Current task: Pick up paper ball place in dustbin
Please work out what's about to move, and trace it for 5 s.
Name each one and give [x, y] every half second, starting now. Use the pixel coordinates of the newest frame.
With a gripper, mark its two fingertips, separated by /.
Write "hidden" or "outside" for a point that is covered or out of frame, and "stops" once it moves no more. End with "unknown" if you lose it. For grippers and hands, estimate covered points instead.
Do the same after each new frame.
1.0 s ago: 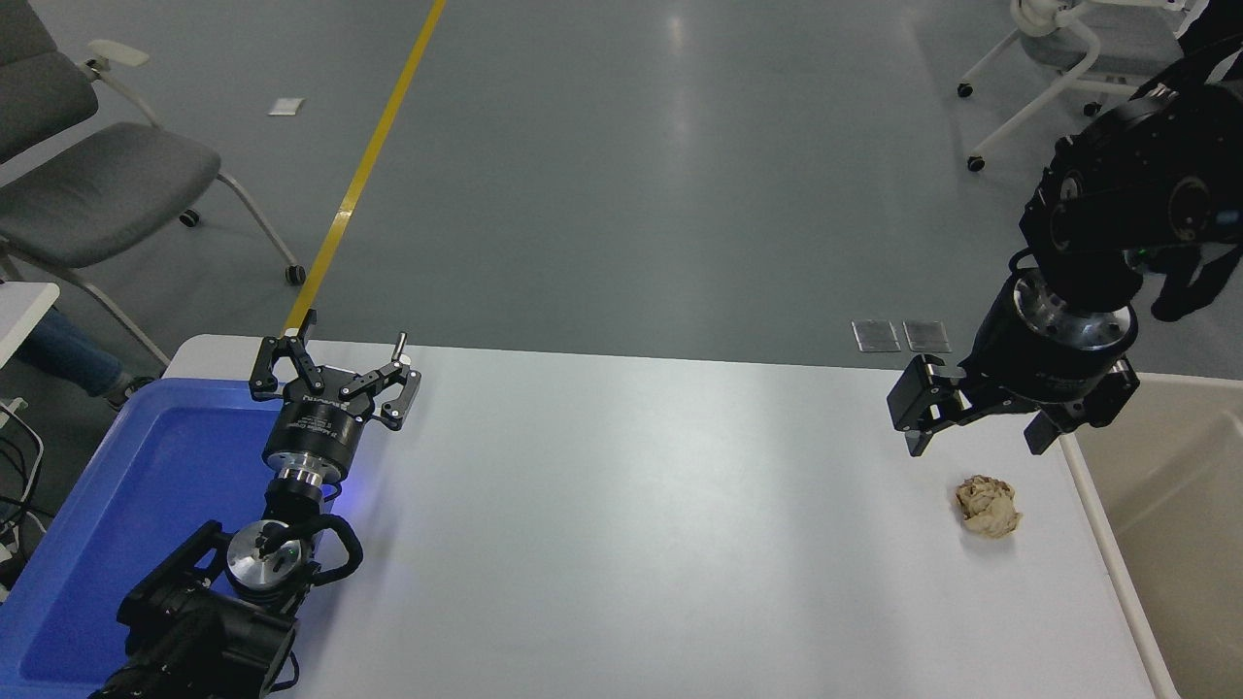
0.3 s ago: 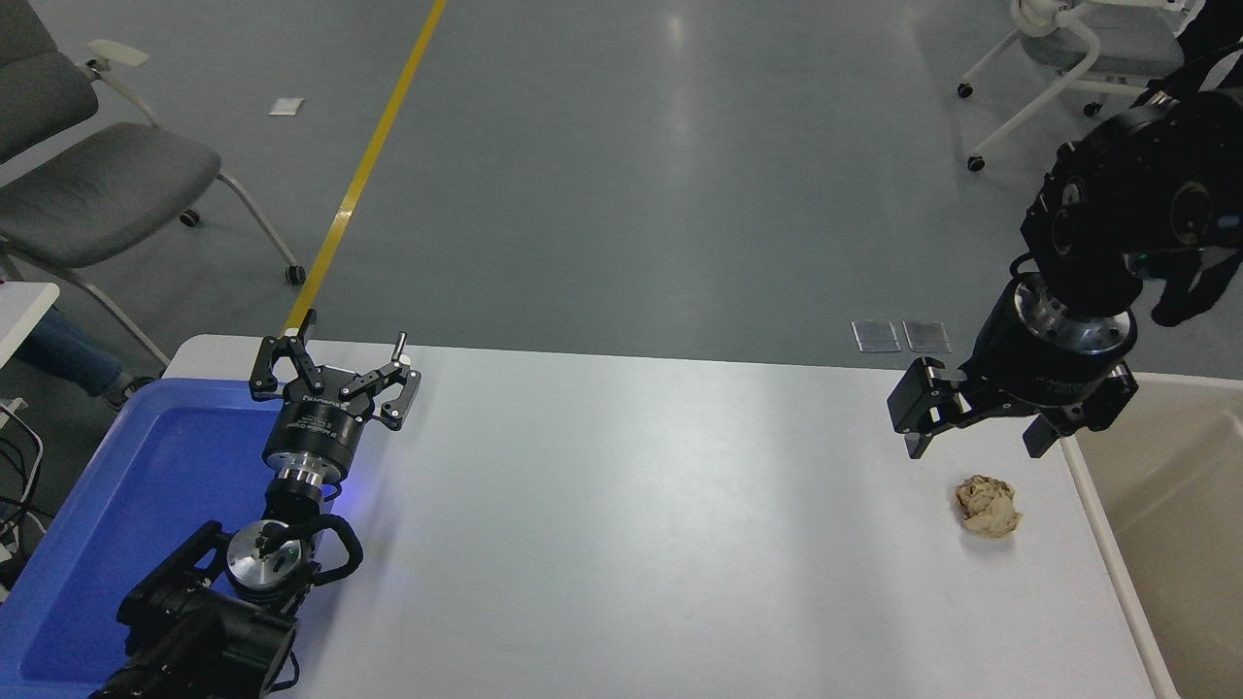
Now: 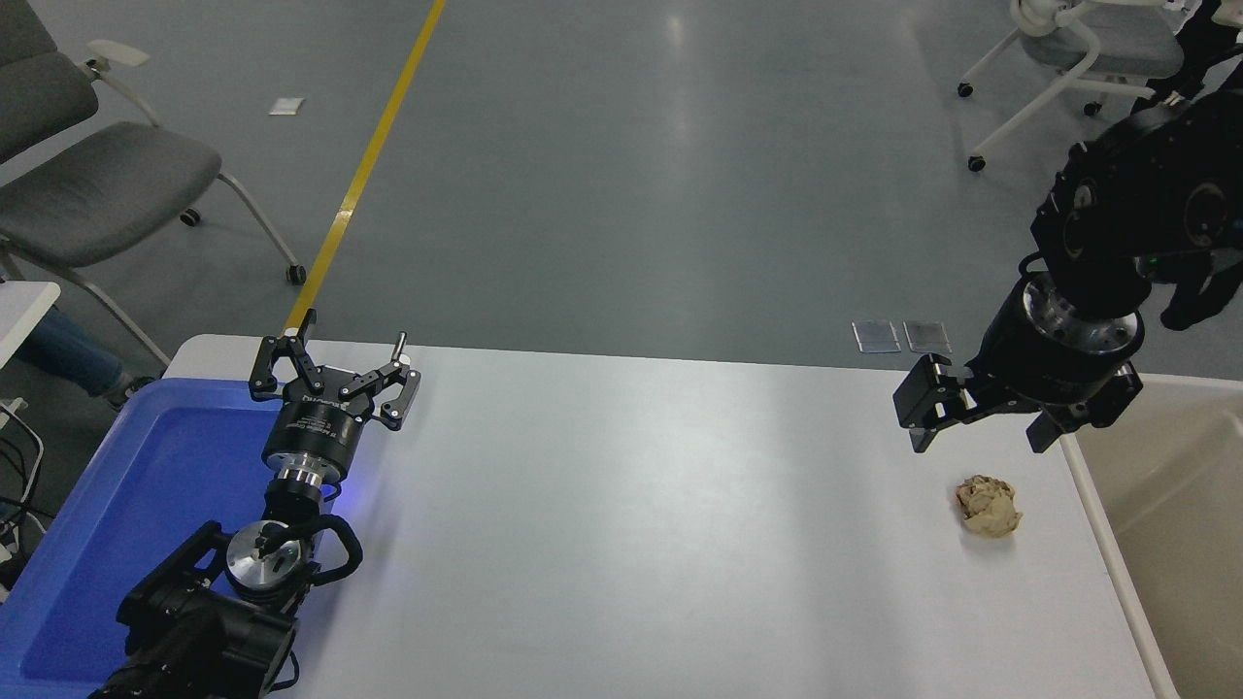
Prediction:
crumpled brown paper ball: [987, 505] [987, 505] [987, 505] [987, 505] [987, 505] [986, 506] [986, 504] [1013, 478] [1101, 391] [1205, 287] [1241, 254]
robot's right gripper: [925, 441]/[1033, 441] [968, 436]/[1068, 437] [991, 436]/[1077, 439] [974, 470]/[1054, 472] [950, 483]/[1026, 484] [955, 499]/[1009, 498] [988, 501]/[988, 501] [1000, 483]/[1000, 483] [1105, 379]/[1105, 379] [1211, 282]/[1211, 282] outside

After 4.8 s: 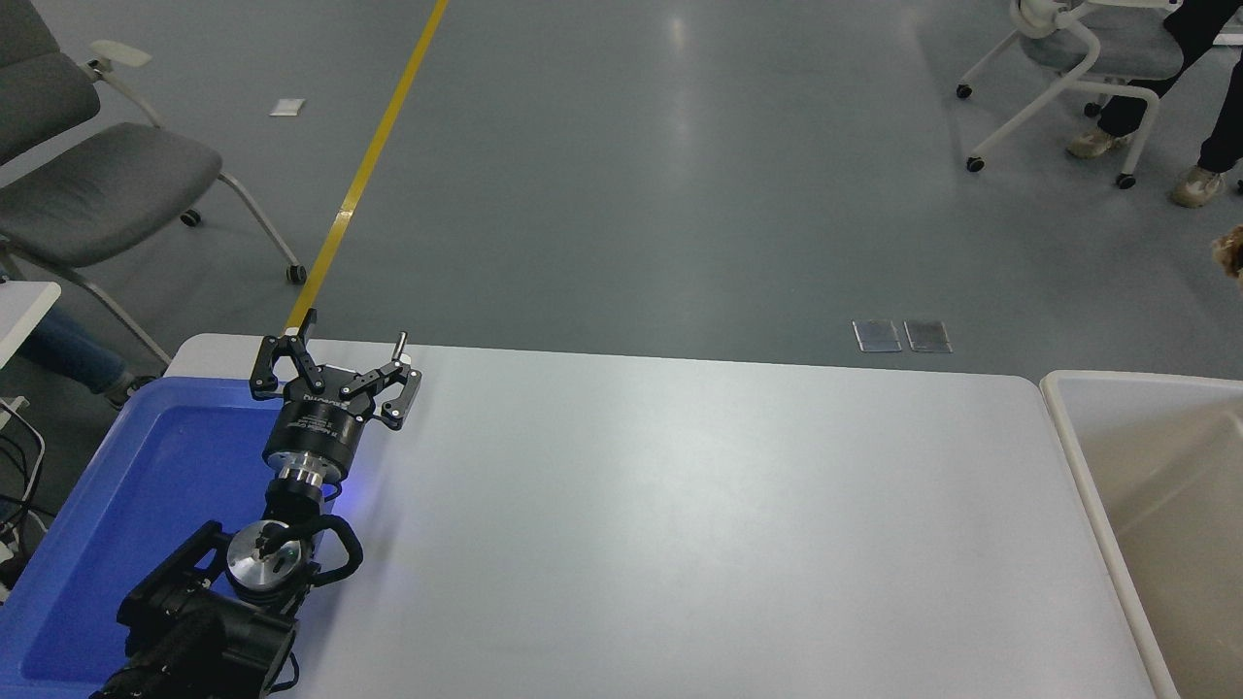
crumpled brown paper ball: [1241, 254] hidden hidden [1239, 482] [1216, 509] [1210, 514] hidden hidden hidden hidden hidden
robot's right gripper: outside outside outside outside [1238, 513]/[1238, 513] [1241, 486]/[1227, 561] outside/[1228, 565] [1239, 405]/[1215, 479] [1109, 274]/[1079, 346] [911, 243]/[864, 309] [868, 279]/[811, 336]

